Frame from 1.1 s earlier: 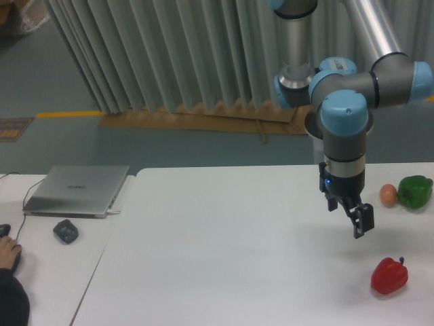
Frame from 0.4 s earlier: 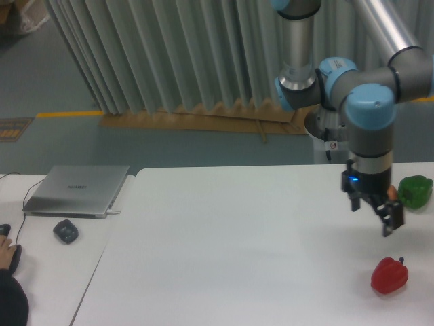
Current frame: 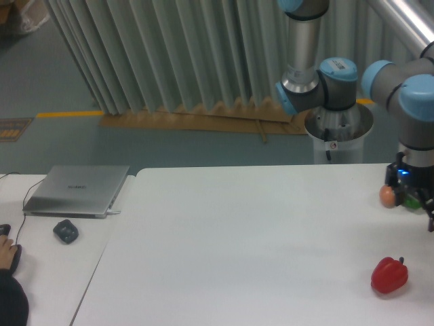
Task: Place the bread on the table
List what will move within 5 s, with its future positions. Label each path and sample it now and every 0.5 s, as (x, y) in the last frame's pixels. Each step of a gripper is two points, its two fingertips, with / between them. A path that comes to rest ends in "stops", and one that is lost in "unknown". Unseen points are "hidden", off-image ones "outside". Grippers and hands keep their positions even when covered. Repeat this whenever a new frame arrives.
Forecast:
gripper: outside/(403, 203) outside outside outside outside outside outside outside outside outside outside

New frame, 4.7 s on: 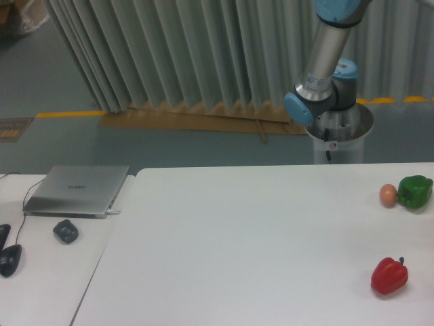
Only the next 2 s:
gripper: outside outside (433, 202)/(424, 194) (426, 223)/(416, 216) (423, 226)/(412, 218)

